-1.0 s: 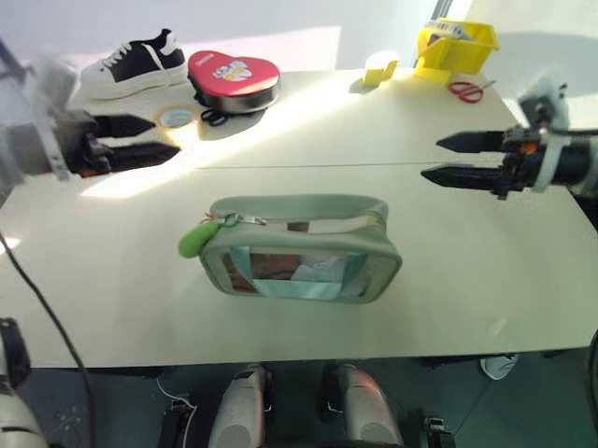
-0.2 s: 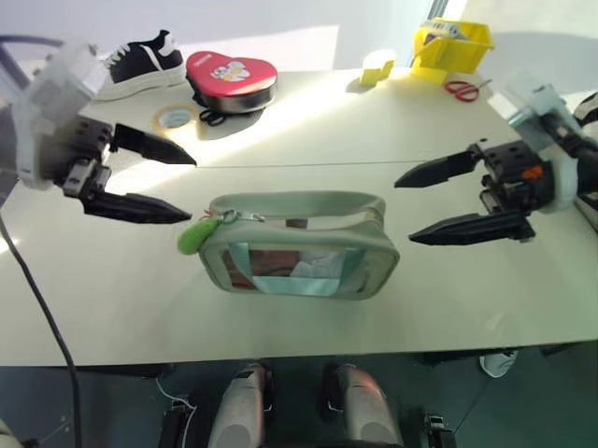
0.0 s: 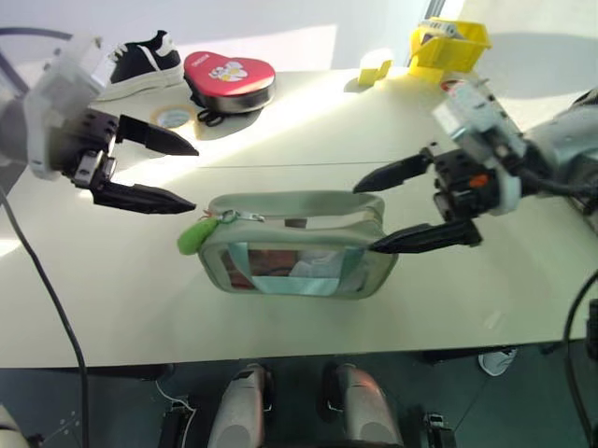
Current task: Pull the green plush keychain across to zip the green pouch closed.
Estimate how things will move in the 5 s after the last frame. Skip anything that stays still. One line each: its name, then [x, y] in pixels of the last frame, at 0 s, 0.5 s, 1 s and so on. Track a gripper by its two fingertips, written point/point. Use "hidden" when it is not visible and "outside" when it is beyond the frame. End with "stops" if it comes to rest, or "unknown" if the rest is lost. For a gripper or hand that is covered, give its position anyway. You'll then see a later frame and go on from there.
green zippered pouch: [300, 246] [300, 237] [301, 195] [301, 182] [302, 169] stops
green plush keychain: [199, 237] [201, 220] [212, 151] [219, 146] [227, 140] [232, 129] [238, 115] [266, 108] [286, 133] stops
left gripper: [199, 154]/[196, 206] [222, 151]/[206, 221] [173, 101]/[179, 163] [159, 102]/[174, 154] [146, 103]/[170, 146] [178, 103]/[195, 133] [209, 101]/[217, 118] [253, 107]/[254, 112] [239, 105]/[244, 126] [241, 157]/[244, 170] [231, 140]/[237, 154]
right gripper: [352, 191]/[367, 248] [307, 212]/[313, 248] [321, 153]/[314, 170] [330, 145]/[326, 168] [339, 136]/[339, 167] [336, 152]/[333, 177] [335, 155]/[331, 173] [335, 158]/[328, 169] stops

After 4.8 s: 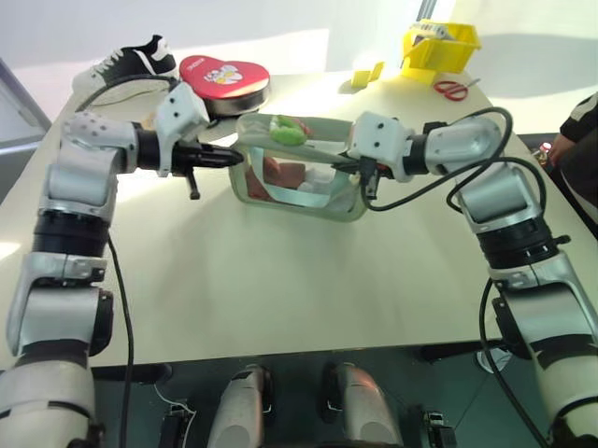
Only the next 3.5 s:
green plush keychain: [290, 131] [285, 129] [281, 130] [278, 134] [278, 135] [278, 132] [373, 88] hidden
left gripper: [243, 156]/[244, 160] [212, 117]/[227, 146] [230, 145]/[241, 164] [235, 166]/[235, 170] [236, 167]/[236, 171] stops
right gripper: [337, 154]/[331, 166] [333, 152]/[326, 163] [330, 152]/[323, 164] [328, 148]/[322, 164] [300, 137]/[295, 156] [282, 126]/[275, 142] [366, 89]/[364, 95] [363, 183]/[359, 194]

